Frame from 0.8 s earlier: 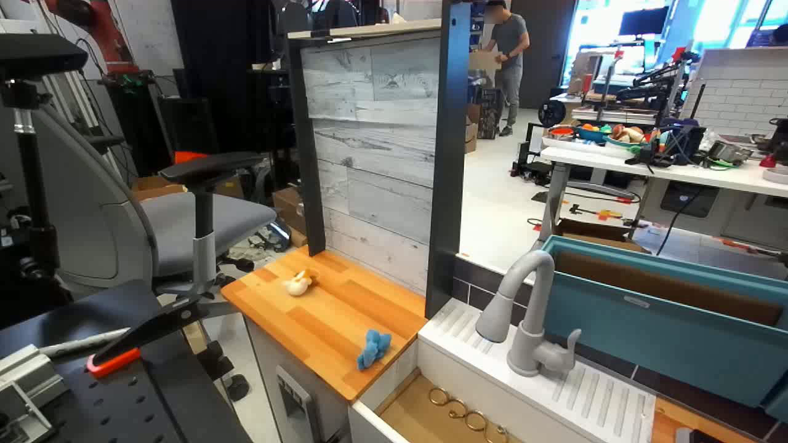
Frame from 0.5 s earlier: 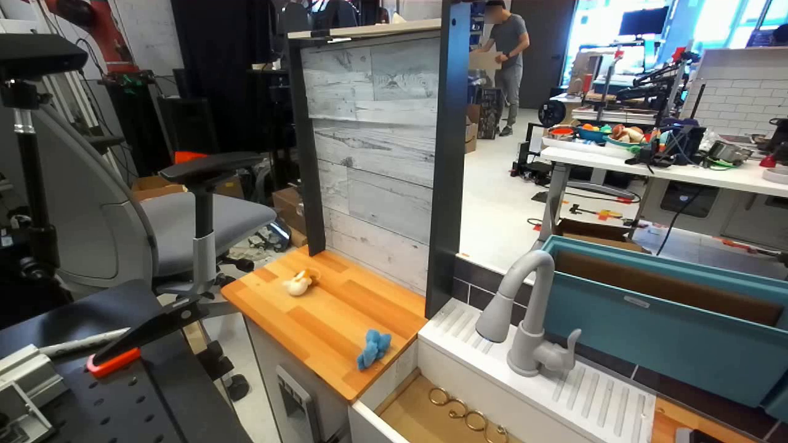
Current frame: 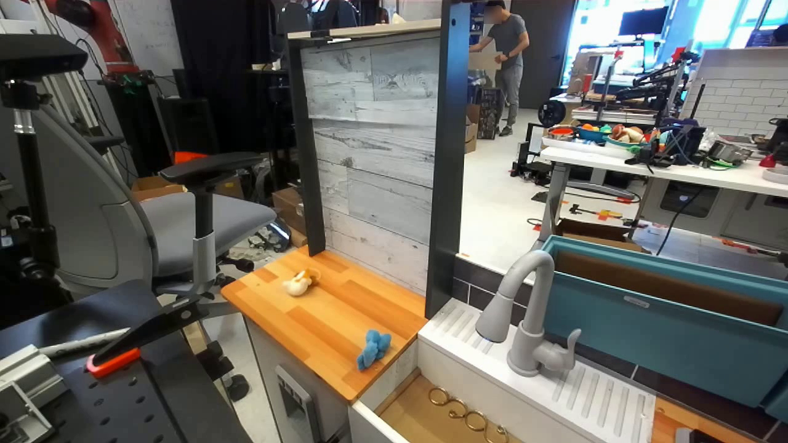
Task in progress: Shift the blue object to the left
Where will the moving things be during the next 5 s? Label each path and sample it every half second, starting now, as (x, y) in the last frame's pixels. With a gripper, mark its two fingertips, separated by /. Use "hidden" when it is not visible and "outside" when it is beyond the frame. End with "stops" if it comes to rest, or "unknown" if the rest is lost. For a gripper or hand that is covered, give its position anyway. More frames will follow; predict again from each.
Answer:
blue plush toy: (373, 349) (373, 349) (373, 349) (373, 349) (373, 349) (373, 349) (373, 349) (371, 343) (358, 309) (342, 285) (343, 281)
gripper: outside outside (381, 145)/(281, 144) (415, 276)/(345, 255) (423, 319)/(366, 298) (403, 334)/(354, 313) (402, 356)/(356, 335) (387, 357)/(365, 347) (372, 324)/(364, 321) (352, 289)/(344, 287) (357, 284)/(350, 282)

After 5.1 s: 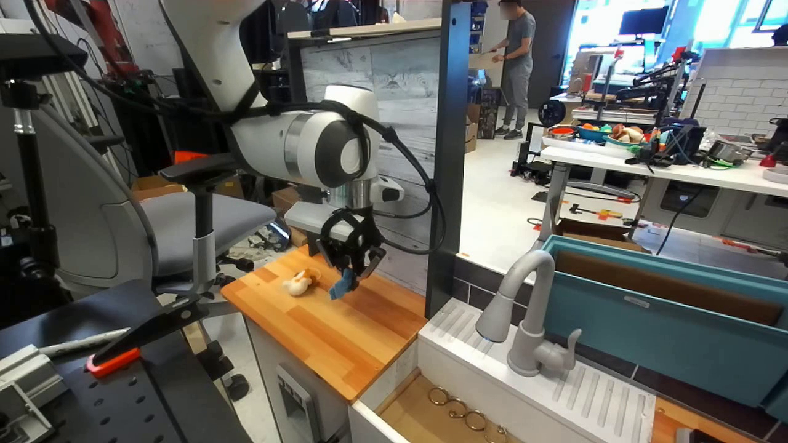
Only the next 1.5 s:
gripper: (356, 288)/(348, 286) (353, 300)/(344, 297) (357, 299)/(328, 290) (362, 312)/(323, 300)

